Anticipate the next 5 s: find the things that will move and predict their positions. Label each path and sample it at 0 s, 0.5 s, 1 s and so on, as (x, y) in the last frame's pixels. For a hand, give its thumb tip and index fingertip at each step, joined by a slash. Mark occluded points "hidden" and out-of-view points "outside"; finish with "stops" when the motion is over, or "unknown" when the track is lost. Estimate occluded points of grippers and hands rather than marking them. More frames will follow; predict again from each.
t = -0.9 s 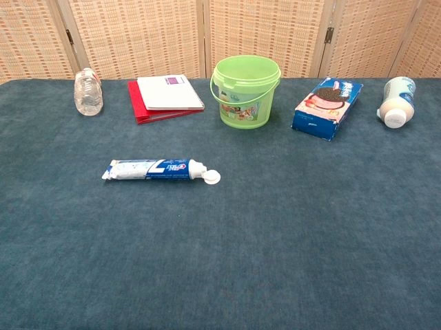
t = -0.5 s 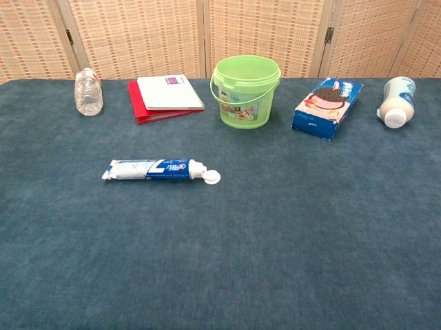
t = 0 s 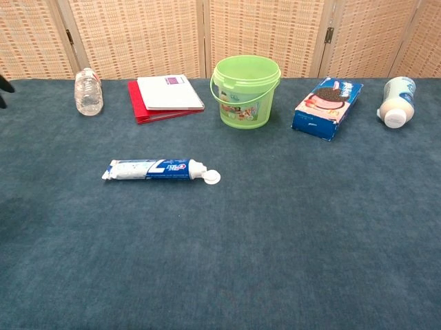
blue and white toothpaste tube: (158, 170) (158, 170) (158, 170) (158, 170) (158, 171) (155, 167) (151, 148) (161, 128) (177, 122) (183, 118) (182, 126)
left hand: (0, 153)/(14, 91) (91, 171)/(119, 124) (124, 178)/(144, 145) (146, 185)/(161, 158) (152, 183)/(162, 161) (152, 176)/(158, 157) (149, 157)/(152, 137) (153, 139)/(160, 113) (166, 135)/(173, 104) (170, 133)/(178, 100) (171, 141)/(180, 108)
right hand: outside outside outside outside outside outside outside outside (360, 125)/(313, 3) (312, 118)/(290, 1) (278, 110)/(276, 0)

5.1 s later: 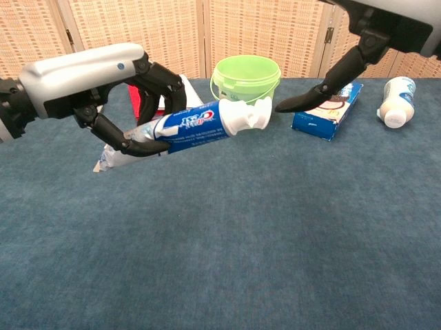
blue and white toothpaste tube: (181, 131) (173, 133) (167, 100) (174, 97) (178, 88) (183, 85) (183, 85) (180, 89) (169, 113) (145, 166) (146, 188)
left hand: (170, 146)/(179, 113) (165, 146)/(172, 115) (158, 118)/(163, 84) (165, 114)/(169, 80) (170, 107)/(173, 72) (175, 104)/(177, 69) (175, 103)/(177, 68) (173, 102)/(175, 67) (163, 125)/(167, 94) (143, 174)/(150, 151) (133, 178)/(155, 137)
right hand: (276, 109)/(276, 0) (274, 105)/(277, 0) (256, 26)/(243, 0) (220, 8)/(217, 0) (183, 8)/(189, 0) (161, 18)/(181, 3) (156, 26)/(178, 8) (162, 39)/(155, 1) (212, 8)/(209, 0) (279, 0)/(279, 0) (326, 3)/(320, 0)

